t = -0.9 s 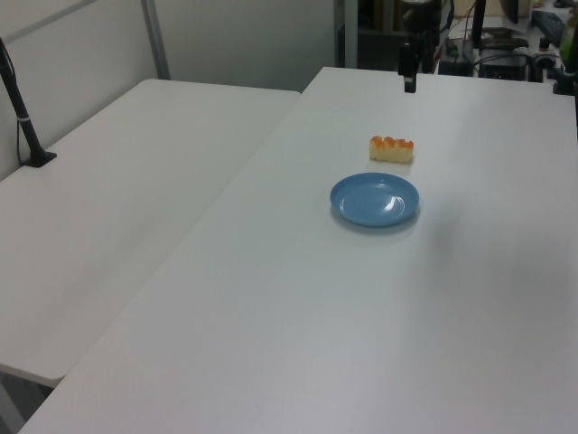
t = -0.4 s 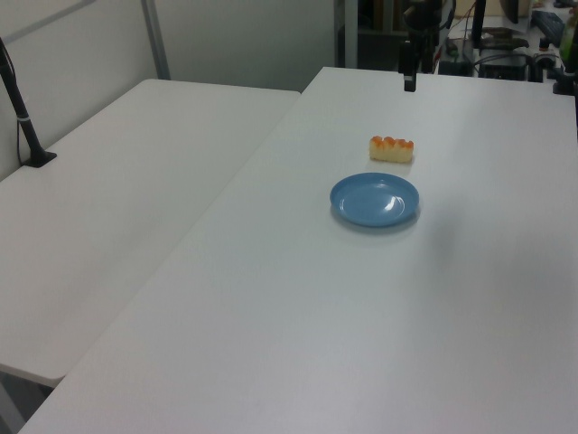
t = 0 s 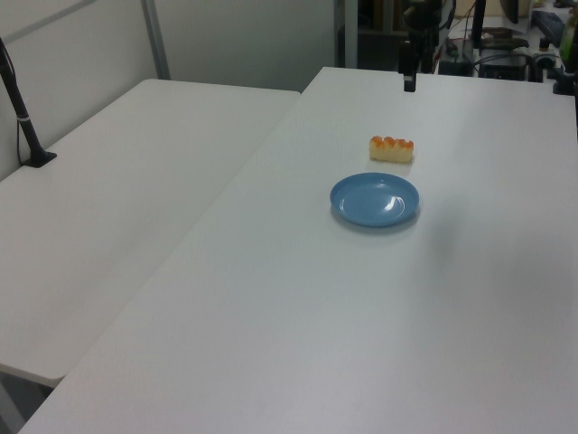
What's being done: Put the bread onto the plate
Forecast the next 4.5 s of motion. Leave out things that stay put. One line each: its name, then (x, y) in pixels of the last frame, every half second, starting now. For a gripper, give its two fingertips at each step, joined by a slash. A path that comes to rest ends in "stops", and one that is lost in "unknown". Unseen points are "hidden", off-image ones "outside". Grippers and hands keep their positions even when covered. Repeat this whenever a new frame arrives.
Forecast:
yellow bread with orange top: (391, 150) (391, 150) (391, 150) (391, 150) (389, 149) (383, 140) (367, 156) (366, 181) (369, 194) (363, 199)
gripper: (426, 73)/(410, 91) (424, 66)/(408, 83) (419, 92)/(403, 110) (406, 137)/(392, 156) (398, 149)/(392, 157) (390, 146)/(390, 147) (372, 155)/(372, 155) (372, 191)/(372, 191) (376, 181)/(374, 188) (376, 161)/(364, 187)

